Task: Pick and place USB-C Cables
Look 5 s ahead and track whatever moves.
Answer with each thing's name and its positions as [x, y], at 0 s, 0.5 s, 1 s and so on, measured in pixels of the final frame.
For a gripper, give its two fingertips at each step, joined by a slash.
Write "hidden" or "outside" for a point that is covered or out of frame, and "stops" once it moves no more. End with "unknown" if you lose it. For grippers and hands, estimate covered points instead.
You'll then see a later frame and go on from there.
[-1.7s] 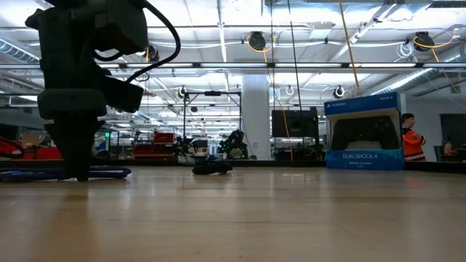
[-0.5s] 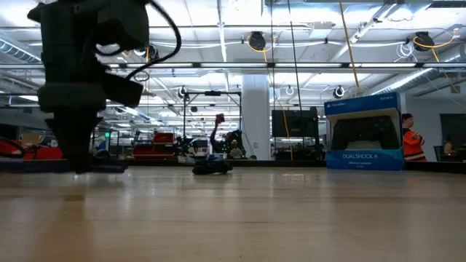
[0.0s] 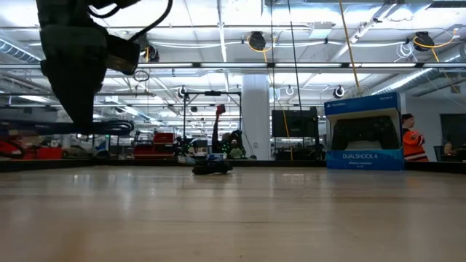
purple braided cable bundle: [65, 128] [45, 87] [40, 31] [44, 7] [45, 1] hidden hidden hidden hidden hidden hidden
robot's left gripper: [91, 134]/[91, 133] [55, 100]/[55, 100] [53, 41]/[53, 40] [55, 17]/[54, 15] outside outside outside outside outside outside outside

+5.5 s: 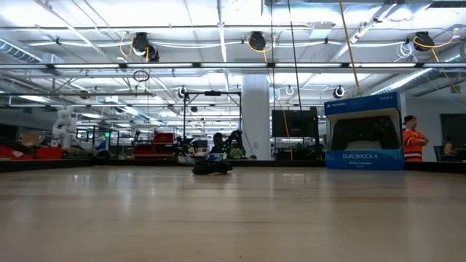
robot's left gripper: outside outside [44, 21]/[33, 14] outside outside outside outside outside outside outside outside
robot's right gripper: outside outside outside outside outside [303, 8]/[303, 8] [292, 7]/[292, 7] [297, 32]/[297, 32] [262, 83]/[262, 83] [232, 123]/[232, 123] [224, 151]/[224, 151]

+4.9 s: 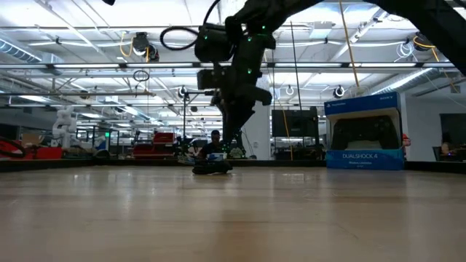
black coiled cable: [212, 168] [210, 168] [206, 167] [197, 167] [198, 167] [198, 167] [199, 164] [204, 140] [230, 77] [270, 20] [283, 4]
robot's right gripper: [224, 145]/[224, 145] [231, 169]/[227, 167] [236, 172]/[223, 166] [212, 168]/[199, 159] [205, 169]/[195, 162] [205, 175]/[197, 169] [209, 181]/[205, 178] [205, 155]/[202, 153] [234, 83]/[230, 84] [279, 3]/[273, 8] outside

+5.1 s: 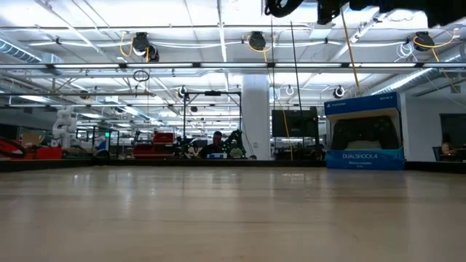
black coiled cable: [284, 2] [292, 8] [292, 9] [292, 10] [289, 14] [286, 19] [286, 22] [288, 24] [287, 23] [283, 17] [279, 11]
robot's left gripper: outside outside outside outside outside outside [281, 2]/[286, 8] [284, 5]/[286, 8] [285, 4]/[287, 7] outside/[286, 0] outside
robot's right gripper: outside outside/[293, 0] outside/[293, 0] outside/[293, 2] [289, 4]/[286, 11] [287, 2]/[283, 10] [287, 5]/[284, 13] [288, 5]/[285, 14] outside/[282, 20] outside/[285, 27] outside/[293, 25]

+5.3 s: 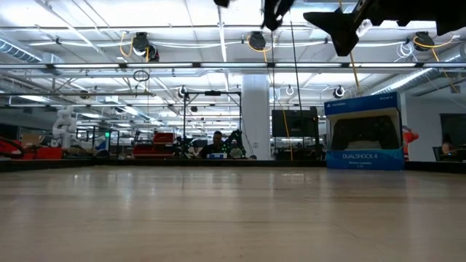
robot's right gripper: outside/[296, 25] outside/[326, 17] outside/[331, 22] outside/[332, 27] outside/[332, 27] outside/[332, 27] outside/[332, 24] outside/[337, 15] [348, 3]/[340, 12] stops

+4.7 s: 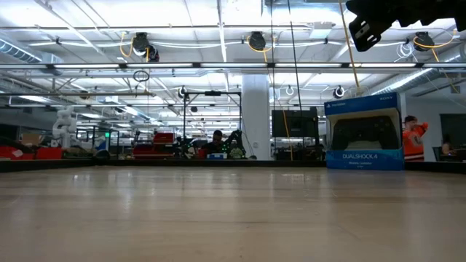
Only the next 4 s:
robot's left gripper: outside outside [23, 33]/outside outside [182, 22]/[182, 20] [181, 21]/[181, 21] [156, 40]/[156, 39] [140, 60]/[139, 60] [133, 69]/[133, 68]
robot's right gripper: [348, 3]/[340, 12] [343, 8]/[335, 16] [342, 7]/[336, 13] [327, 7]/[326, 7] [317, 24]/[317, 24] [316, 32]/[316, 32] [319, 50]/[319, 50] [325, 73]/[325, 73] [334, 69]/[334, 69]

